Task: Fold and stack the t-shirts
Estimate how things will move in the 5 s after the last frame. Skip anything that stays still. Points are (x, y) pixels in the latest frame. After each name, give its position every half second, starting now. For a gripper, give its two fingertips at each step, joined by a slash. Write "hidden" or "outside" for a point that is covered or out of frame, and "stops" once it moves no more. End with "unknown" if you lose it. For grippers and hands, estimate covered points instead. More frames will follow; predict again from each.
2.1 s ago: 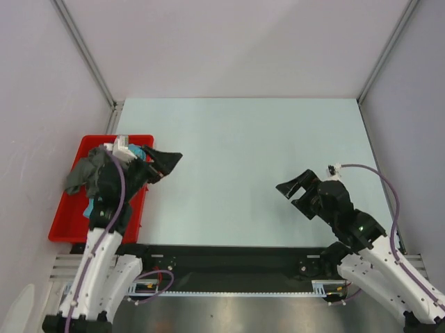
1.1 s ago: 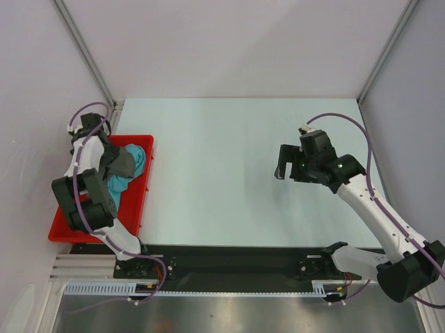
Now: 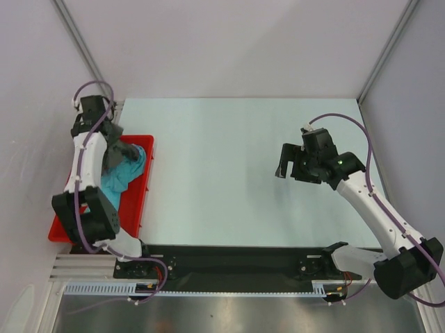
dark grey t-shirt: (109, 149) (197, 144) (207, 177) (209, 185) (209, 183) (210, 178) (214, 170) (233, 160) (234, 198) (236, 212) (236, 212)
robot's left gripper: (112, 140)/(112, 140) (169, 129)/(183, 125) (177, 176)/(199, 175) (186, 179)/(186, 179) (192, 185)/(204, 183) (196, 184)/(198, 184) (190, 144)/(190, 144) (183, 90)/(183, 90) (160, 201)/(163, 201) (146, 174)/(169, 170) (161, 150)/(177, 148)
robot's right gripper: (277, 174)/(299, 178) (281, 180)/(304, 186) (266, 202)/(282, 205) (238, 202)/(256, 203) (235, 206)/(253, 206) (238, 206)/(244, 206) (260, 183)/(260, 183) (290, 125)/(290, 125) (276, 225)/(279, 224) (268, 198)/(290, 201) (293, 180)/(306, 188)

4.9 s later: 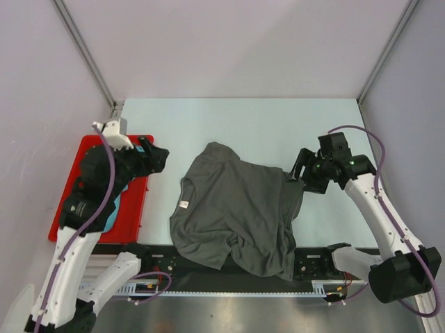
dark grey t-shirt: (236, 212) (236, 212) (236, 212) (238, 208) (244, 192) (246, 172) (244, 160) (245, 157) stops
robot's left gripper: (149, 152)/(168, 149) (175, 165)/(194, 163) (181, 178)/(197, 177) (188, 173)/(188, 173) (177, 140)/(177, 140) (151, 130)/(151, 130) (153, 104)/(153, 104) (171, 100)/(191, 98) (172, 151)/(185, 151) (173, 180)/(185, 179) (170, 187)/(182, 186)
robot's right gripper: (286, 181)/(302, 188) (295, 181)/(311, 190) (294, 183)/(309, 189) (302, 178)/(302, 178) (324, 142)/(324, 142) (355, 141)/(355, 141) (356, 124)/(356, 124) (326, 97)/(341, 104) (310, 168)/(317, 172) (309, 204)/(314, 209) (306, 206)/(310, 210)

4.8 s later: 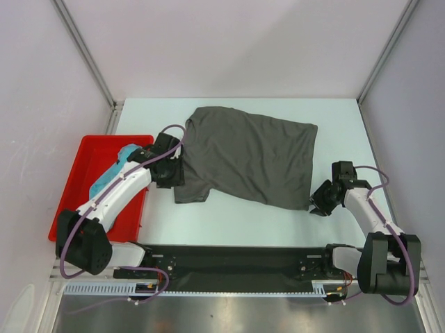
dark grey t-shirt: (246, 155) (246, 155) (246, 155) (249, 157) (251, 157) (251, 157) (251, 157) (251, 156) (247, 141) (243, 126) (241, 103)
robot's left gripper: (171, 186)/(182, 185) (170, 187)/(182, 186) (168, 188)/(179, 187) (168, 192)/(179, 190) (168, 202)/(180, 199) (172, 211)/(184, 206) (175, 209)/(185, 206) (176, 205)/(185, 202) (182, 203)/(182, 203) (175, 121)/(175, 121) (151, 36)/(151, 36)
robot's right gripper: (306, 205)/(311, 211) (305, 207)/(309, 211) (305, 208)/(306, 209) (313, 209)/(313, 209) (317, 210)/(317, 210) (313, 208)/(313, 208) (312, 208)/(312, 208) (312, 207)/(312, 207) (311, 208)/(311, 208) (321, 151)/(321, 151) (354, 78)/(354, 78)

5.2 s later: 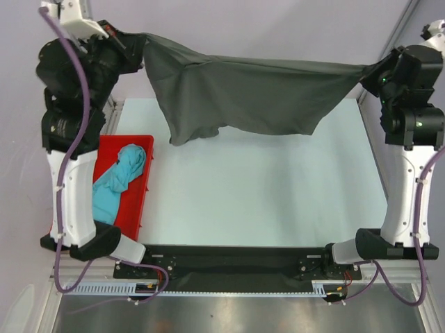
dark grey t-shirt: (240, 94) (240, 142) (256, 191) (265, 183) (266, 180) (266, 182) (267, 186) (266, 190) stops
robot's left gripper: (141, 33)/(141, 33) (55, 103)/(55, 103) (172, 75)/(172, 75) (212, 123)/(212, 123) (217, 112)/(217, 112) (215, 130)/(215, 130) (214, 142)/(214, 142) (209, 157)/(209, 157) (206, 171)/(206, 171) (192, 174)/(210, 170) (194, 151)/(202, 149)
robot's right gripper: (369, 68)/(369, 68) (438, 107)/(438, 107) (363, 108)/(363, 108) (332, 132)/(332, 132) (334, 120)/(334, 120) (334, 134)/(334, 134) (343, 143)/(343, 143) (342, 150)/(342, 150) (340, 159)/(340, 159) (338, 156)/(350, 164) (336, 147)/(343, 151)

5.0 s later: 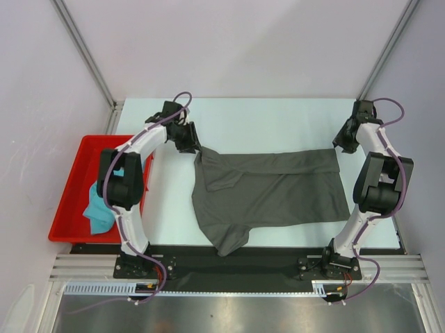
robot's left gripper: (196, 152)/(202, 150) (202, 150)/(207, 147) (202, 150)/(207, 147) (200, 152)/(206, 148) (201, 150)/(206, 146) (204, 146)/(204, 146) (203, 148)/(203, 148) (203, 151)/(203, 151) (195, 152)/(195, 152) (189, 152)/(198, 146) (212, 161)/(222, 161)
robot's right gripper: (337, 147)/(343, 151) (334, 142)/(342, 147) (335, 145)/(343, 150) (334, 145)/(342, 150) (333, 148)/(341, 153) (331, 148)/(339, 152) (329, 150)/(336, 155) (331, 151)/(335, 154) (339, 151)/(339, 151) (337, 146)/(348, 153) (294, 135)/(305, 140)

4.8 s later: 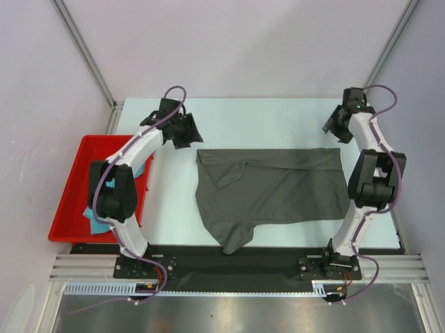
robot's left gripper: (191, 146)/(202, 141) (220, 180)/(232, 184) (216, 186)/(226, 190) (219, 182)/(222, 184) (217, 174)/(219, 174) (215, 164)/(218, 165) (216, 162)/(218, 162) (215, 165)/(218, 166) (215, 173)/(218, 173) (213, 181)/(216, 181) (214, 179)/(217, 179)
robot's right gripper: (326, 134)/(338, 141) (270, 167)/(277, 172) (254, 164)/(260, 170) (244, 170)/(251, 175) (240, 170)/(247, 175) (240, 171)/(242, 173) (235, 167)/(236, 168) (234, 164)/(237, 165) (235, 157)/(238, 158) (236, 160)/(241, 162) (238, 170)/(243, 169)

